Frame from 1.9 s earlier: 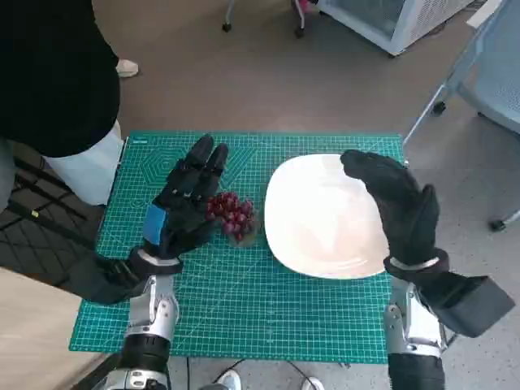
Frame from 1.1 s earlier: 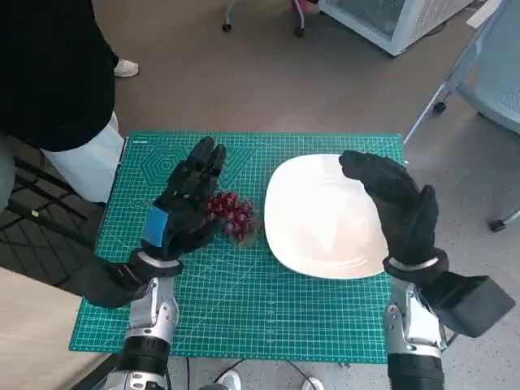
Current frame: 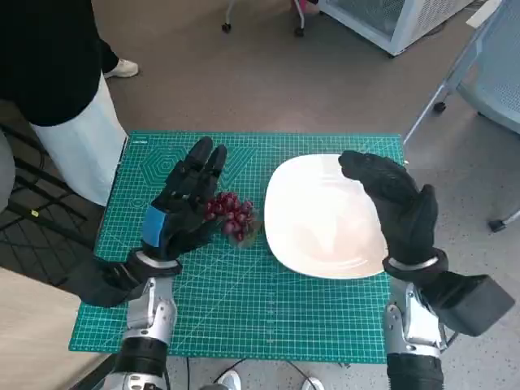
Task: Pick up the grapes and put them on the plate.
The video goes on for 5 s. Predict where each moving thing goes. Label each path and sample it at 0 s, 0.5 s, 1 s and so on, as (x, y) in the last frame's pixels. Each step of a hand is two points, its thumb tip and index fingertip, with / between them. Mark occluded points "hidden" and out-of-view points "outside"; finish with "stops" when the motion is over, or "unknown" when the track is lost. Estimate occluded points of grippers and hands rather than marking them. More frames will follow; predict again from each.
left robot hand: (221, 220)/(222, 147) (217, 222)/(208, 131) (214, 228)/(218, 144) (211, 234)/(229, 158) (215, 238)/(235, 162) (224, 236)/(239, 166) (230, 238)/(239, 174) stops
right robot hand: (428, 186)/(340, 157) (433, 185)/(344, 155) (433, 184)/(344, 153) (434, 182)/(344, 152) stops

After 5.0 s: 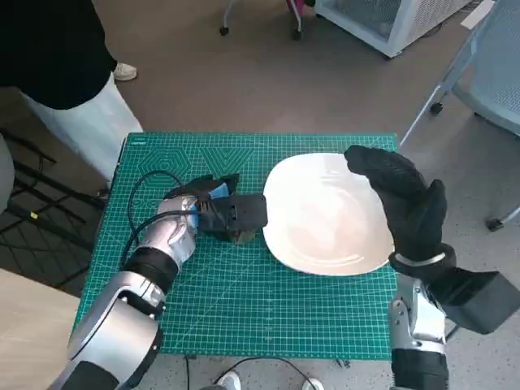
bunch of red grapes: (216, 215) (216, 215) (216, 215) (219, 209) (220, 207) (220, 206) (219, 206) (219, 204) (220, 196) (222, 188) (221, 183)
left robot hand: (230, 240)/(237, 175) (230, 240)/(237, 175) (230, 240)/(237, 175) (229, 223)/(237, 182) (229, 220)/(236, 183) (229, 219)/(236, 183) (228, 219)/(235, 183) (228, 217)/(235, 181) (229, 209)/(238, 172) (229, 202)/(241, 164) (228, 198)/(243, 158)
human hand: outside outside (19, 61)/(44, 41) (123, 81)/(135, 86) (167, 75)/(179, 83) (170, 83)/(178, 88) (171, 84)/(180, 89) stops

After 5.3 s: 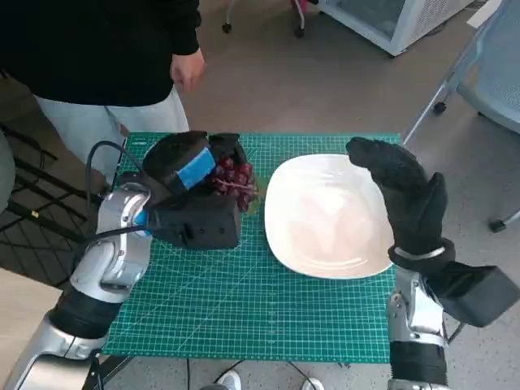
bunch of red grapes: (219, 183) (231, 189) (280, 186) (316, 188) (327, 197) (328, 204) (328, 212) (327, 220) (327, 227) stops
left robot hand: (226, 198)/(243, 158) (236, 203)/(252, 163) (285, 201)/(304, 162) (320, 201)/(343, 165) (333, 205)/(358, 168) (336, 211)/(360, 173) (332, 206)/(360, 163) (329, 201)/(360, 153) (316, 195)/(345, 143) (261, 186)/(273, 132) (227, 182)/(228, 127)
right robot hand: (438, 174)/(348, 144) (442, 173)/(352, 142) (449, 174)/(357, 142) (459, 177)/(366, 142) (471, 183)/(377, 143) (480, 190)/(386, 146) (478, 190)/(385, 147) (476, 190)/(384, 147) (473, 189)/(382, 148) (468, 190)/(376, 146) (463, 191)/(370, 146)
human hand: (175, 84)/(186, 90) (176, 82)/(187, 88) (175, 84)/(185, 90) (171, 84)/(182, 90) (172, 83)/(183, 88) (174, 84)/(184, 90) (171, 85)/(182, 92) (169, 85)/(179, 93) (163, 87)/(173, 95) (143, 94)/(156, 101) (132, 97)/(145, 104)

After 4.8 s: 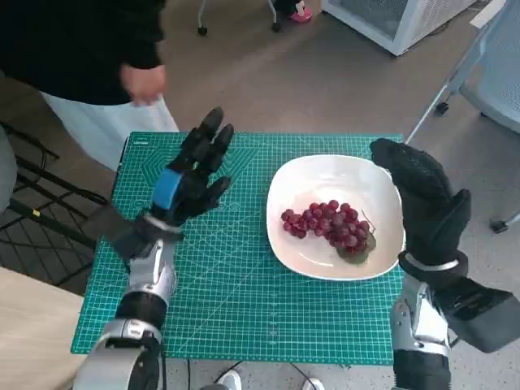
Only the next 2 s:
left robot hand: (228, 180)/(230, 126) (224, 186)/(225, 128) (220, 193)/(220, 130) (223, 197)/(225, 136) (228, 200)/(220, 136)
right robot hand: (465, 191)/(372, 145) (460, 192)/(368, 148) (455, 193)/(363, 151) (450, 196)/(361, 155) (449, 197)/(361, 157)

